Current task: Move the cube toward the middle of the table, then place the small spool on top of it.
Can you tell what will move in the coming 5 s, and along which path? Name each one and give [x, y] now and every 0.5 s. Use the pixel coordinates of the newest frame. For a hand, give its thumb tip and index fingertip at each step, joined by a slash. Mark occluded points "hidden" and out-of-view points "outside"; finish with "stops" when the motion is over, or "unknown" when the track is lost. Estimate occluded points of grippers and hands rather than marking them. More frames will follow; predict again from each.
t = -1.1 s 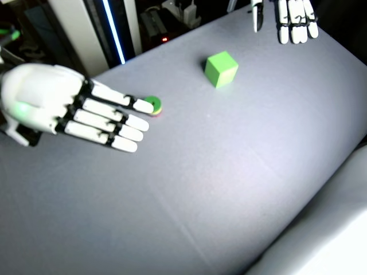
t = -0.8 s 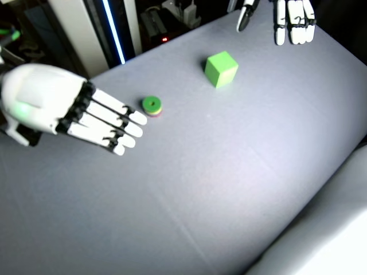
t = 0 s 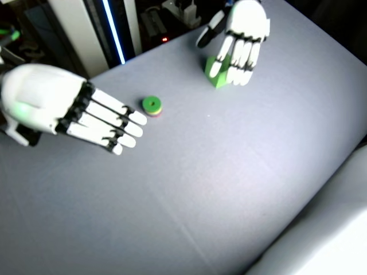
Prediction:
green cube: [221, 69] [221, 69] [225, 70] [235, 92] [227, 114] [217, 119] stops
left robot hand: [104, 131]/[146, 121] [104, 131]/[146, 122] [105, 131]/[147, 121] [106, 131]/[147, 122] [111, 132]/[149, 123] [117, 128]/[152, 119] [130, 114]/[161, 106] [143, 101]/[169, 93] [144, 102]/[164, 101] [152, 105]/[171, 105] [165, 107]/[184, 108]
right robot hand: [198, 46]/[212, 76] [204, 56]/[217, 87] [222, 57]/[226, 85] [233, 75]/[238, 108] [224, 98]/[232, 133] [212, 97]/[232, 133] [222, 66]/[250, 92] [232, 35]/[268, 51] [233, 34]/[268, 47] stops

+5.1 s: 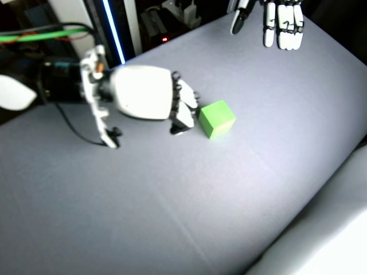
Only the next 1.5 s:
left robot hand: [167, 108]/[187, 109] [206, 105]/[225, 107] [210, 106]/[229, 107] [210, 106]/[247, 100]

